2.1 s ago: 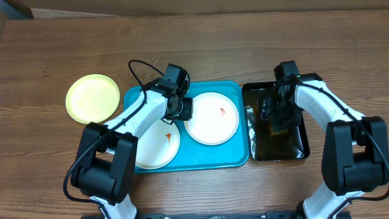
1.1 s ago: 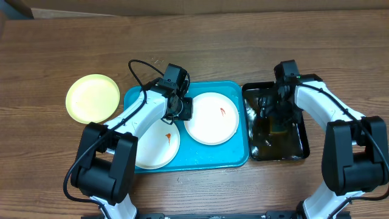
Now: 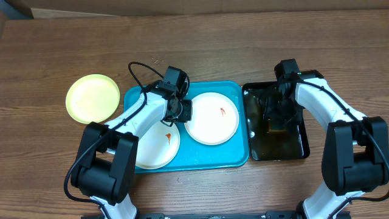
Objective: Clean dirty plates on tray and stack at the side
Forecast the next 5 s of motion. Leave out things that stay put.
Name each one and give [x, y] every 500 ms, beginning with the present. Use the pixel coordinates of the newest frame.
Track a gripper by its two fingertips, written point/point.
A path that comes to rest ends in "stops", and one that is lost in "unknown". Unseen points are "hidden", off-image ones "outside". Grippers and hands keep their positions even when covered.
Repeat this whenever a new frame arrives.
green and yellow sponge: [277, 120] [277, 121] [278, 114] [278, 112] [277, 116] [277, 110] [244, 106] [226, 108] [223, 111] [227, 110] [227, 110]
robot's right gripper: [268, 119]/[286, 122] [277, 122]/[277, 122] [278, 112]/[278, 112] [279, 109]/[279, 109] [278, 115]/[278, 115] [278, 116]/[278, 116] [240, 100]/[240, 100] [227, 104]/[227, 104] [227, 109]/[227, 109] [229, 110]/[232, 109] [230, 109]/[230, 109]

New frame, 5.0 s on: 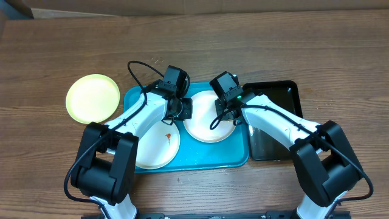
green and yellow sponge: [227, 110] [224, 112] [220, 118] [253, 106] [270, 105] [276, 111] stops
robot's right gripper: [230, 109]/[230, 109] [227, 112]/[227, 112] [212, 125]/[212, 125] [238, 102]/[238, 102] [277, 109]/[277, 109] [270, 108]/[285, 110] [266, 112]/[285, 114] [266, 107]/[282, 108] [264, 108]/[285, 111] [267, 119]/[286, 122] [289, 92]/[312, 100]

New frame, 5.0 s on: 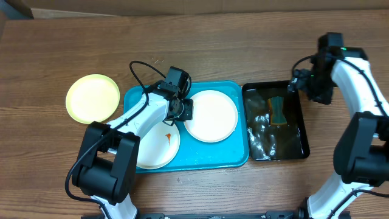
pale pink plate: [211, 116] [208, 112] [205, 98] [221, 87] [256, 91] [274, 93] [274, 97] [256, 104] [182, 83] [106, 82] [86, 96]
robot's left gripper: [184, 114]/[184, 114] [183, 115]/[183, 115] [177, 94]/[177, 94] [193, 73]/[193, 73] [231, 80]/[231, 80] [263, 82]/[263, 82] [264, 78]/[264, 78] [236, 87]/[237, 87] [149, 75]/[149, 74] [62, 97]/[62, 97] [56, 114]/[62, 108]
robot's right gripper: [289, 92]/[312, 100] [308, 88]/[334, 102] stops

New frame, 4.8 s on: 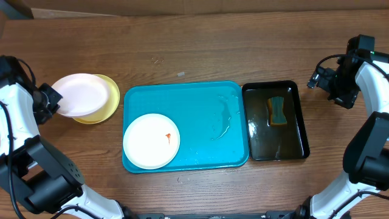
pale pink plate: [81, 95] [94, 98] stops
white plate with red stain: [151, 141] [151, 141] [151, 141] [151, 141] [151, 141] [151, 141] [151, 141] [152, 141] [159, 137] [167, 132] [168, 131]
robot's left gripper: [57, 110]/[57, 110] [68, 120]/[76, 110] [81, 114]/[91, 105] [113, 130]/[125, 124] [122, 138]/[137, 132] [116, 135]/[126, 131] [121, 148]/[130, 144] [124, 154]/[131, 151] [132, 150]/[134, 149] [142, 145]/[149, 141] [137, 136]/[148, 132]

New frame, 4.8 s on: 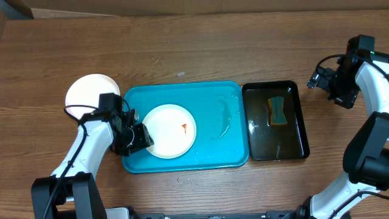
white plate with red stain: [168, 131] [168, 131] [168, 131] [168, 131] [175, 131] [183, 131] [186, 131] [187, 131] [186, 131] stops
robot's left gripper: [142, 148]/[152, 143] [133, 131]/[142, 128] [142, 129]/[148, 128] [137, 132]/[144, 130] [147, 137]/[152, 136] [155, 133]/[162, 131] [157, 129]/[163, 129] [156, 128]/[159, 128] [155, 127]/[159, 127] [158, 129]/[159, 129] [156, 131]/[156, 131]

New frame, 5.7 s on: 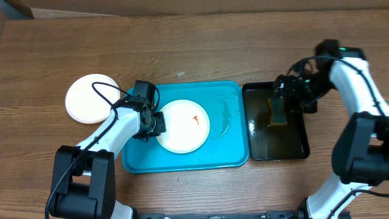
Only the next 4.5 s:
green and yellow sponge: [277, 111] [277, 111] [276, 113] [275, 115] [275, 114] [274, 114] [273, 113] [269, 114] [260, 125] [265, 123]
robot's right gripper: [267, 101]/[290, 111] [266, 116]/[281, 118] [272, 121]/[277, 122] [268, 103]/[289, 107] [271, 108]/[277, 109] [267, 111]/[280, 114] [277, 110]/[277, 110] [266, 113]/[266, 113] [256, 127]/[256, 127] [263, 130]/[263, 130]

